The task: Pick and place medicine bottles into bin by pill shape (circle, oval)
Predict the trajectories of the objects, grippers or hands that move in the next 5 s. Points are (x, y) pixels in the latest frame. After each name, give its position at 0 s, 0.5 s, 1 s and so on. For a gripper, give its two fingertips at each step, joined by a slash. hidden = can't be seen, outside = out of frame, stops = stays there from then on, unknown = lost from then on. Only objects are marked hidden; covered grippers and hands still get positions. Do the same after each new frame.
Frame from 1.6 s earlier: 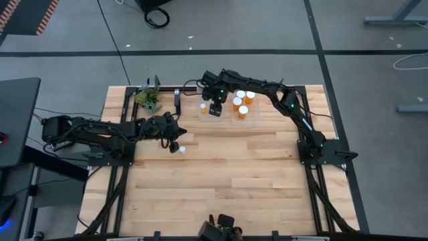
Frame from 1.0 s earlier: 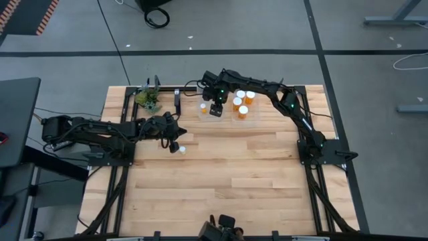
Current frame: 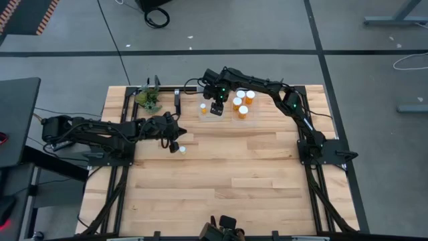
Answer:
robot's left gripper: (186, 131)/(186, 132) (186, 131)/(186, 132) (186, 131)/(186, 132) (186, 131)/(186, 132) (186, 131)/(186, 132) (186, 131)/(186, 132) (186, 131)/(186, 132) (186, 131)/(186, 131) (182, 136)/(182, 137) (174, 143)/(175, 144) (180, 150)/(180, 151)
robot's right gripper: (215, 110)/(217, 103) (216, 110)/(218, 103) (216, 109)/(218, 102) (216, 105)/(218, 98) (216, 105)/(218, 98) (216, 105)/(218, 98) (216, 105)/(218, 98) (214, 103)/(216, 95) (209, 117)/(209, 108) (204, 127)/(204, 118) (204, 138)/(204, 129)

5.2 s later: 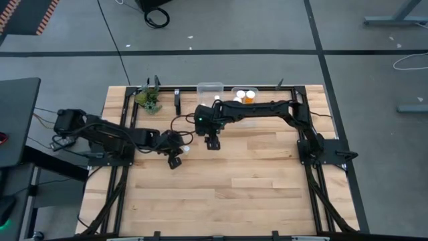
cream bottle with white cap: (185, 149) (188, 150) (192, 150) (196, 149) (200, 147) (203, 146) (204, 145) (204, 145) (204, 145) (203, 144) (203, 142)
robot's left gripper: (182, 151)/(182, 152) (186, 153)/(187, 154) (189, 152)/(189, 152) (194, 148)/(194, 150) (198, 144)/(200, 151) (198, 145)/(200, 151) (198, 146)/(200, 151) (199, 146)/(200, 151) (199, 147)/(200, 151) (199, 146)/(200, 150) (194, 139)/(197, 147)
robot's right gripper: (206, 143)/(205, 134) (205, 152)/(205, 143) (207, 152)/(207, 143) (209, 150)/(208, 142) (208, 150)/(206, 142) (205, 150)/(203, 142) (204, 150)/(202, 142) (204, 150)/(202, 142) (204, 150)/(202, 143) (204, 149)/(203, 144) (206, 145)/(205, 140)

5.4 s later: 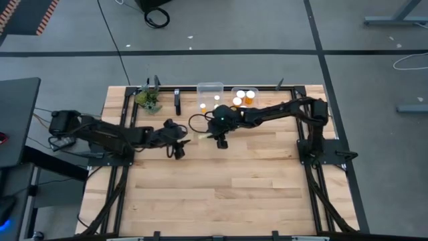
cream bottle with white cap: (205, 136) (205, 120) (205, 105) (205, 102) hidden hidden hidden hidden hidden hidden hidden
robot's left gripper: (188, 133)/(190, 140) (184, 136)/(187, 142) (184, 137)/(186, 143) (184, 122)/(187, 128) (187, 113)/(191, 118) (194, 114)/(197, 120) (195, 116)/(199, 122) (196, 118)/(199, 123) (196, 119)/(199, 124) (194, 121)/(197, 127) (194, 128)/(197, 134)
robot's right gripper: (208, 138)/(207, 132) (206, 126)/(206, 120) (206, 108)/(207, 102) (208, 105)/(208, 99) (208, 123)/(209, 118) (207, 127)/(208, 121) (205, 126)/(206, 120) (203, 125)/(204, 119) (202, 124)/(203, 119) (206, 117)/(207, 111) (210, 97)/(212, 92)

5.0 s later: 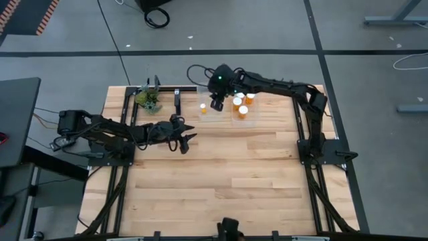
robot's right gripper: (210, 97)/(212, 92) (209, 88)/(211, 83) (203, 85)/(204, 80) (206, 90)/(208, 85) (204, 99)/(206, 94) (208, 98)/(209, 94) stops

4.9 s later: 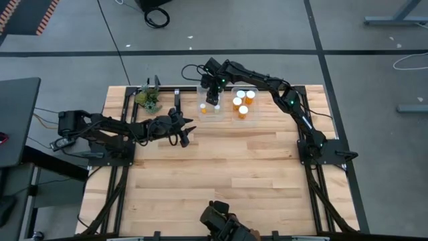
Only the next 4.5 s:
robot's left gripper: (193, 121)/(196, 127) (193, 121)/(196, 127) (193, 121)/(196, 127) (193, 121)/(196, 127) (193, 121)/(195, 127) (193, 121)/(195, 127) (192, 122)/(195, 127) (189, 121)/(192, 127) (186, 121)/(189, 127) (186, 126)/(187, 133)
robot's right gripper: (207, 99)/(210, 92) (208, 99)/(210, 92) (208, 97)/(210, 90) (209, 92)/(211, 85) (211, 91)/(213, 84) (212, 91)/(214, 84) (214, 91)/(216, 83) (225, 85)/(228, 77) (242, 93)/(245, 84) (257, 105)/(260, 96)

